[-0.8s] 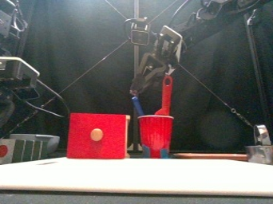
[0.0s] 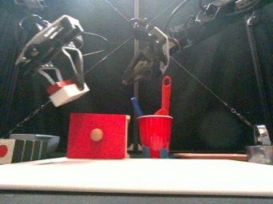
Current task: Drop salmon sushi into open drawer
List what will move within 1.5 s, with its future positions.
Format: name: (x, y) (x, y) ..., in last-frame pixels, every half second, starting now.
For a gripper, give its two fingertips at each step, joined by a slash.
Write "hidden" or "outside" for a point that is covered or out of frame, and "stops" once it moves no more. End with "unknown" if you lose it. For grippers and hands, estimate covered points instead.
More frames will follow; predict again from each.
toy salmon sushi: (67, 92) (88, 96) (93, 102) (94, 106)
robot's left gripper: (66, 90)/(83, 78) (83, 92)/(97, 82) (86, 100)/(100, 92) (86, 101)/(101, 92)
robot's right gripper: (129, 71)/(131, 79) (118, 68)/(121, 75) (118, 70)/(122, 78) (118, 71)/(122, 78)

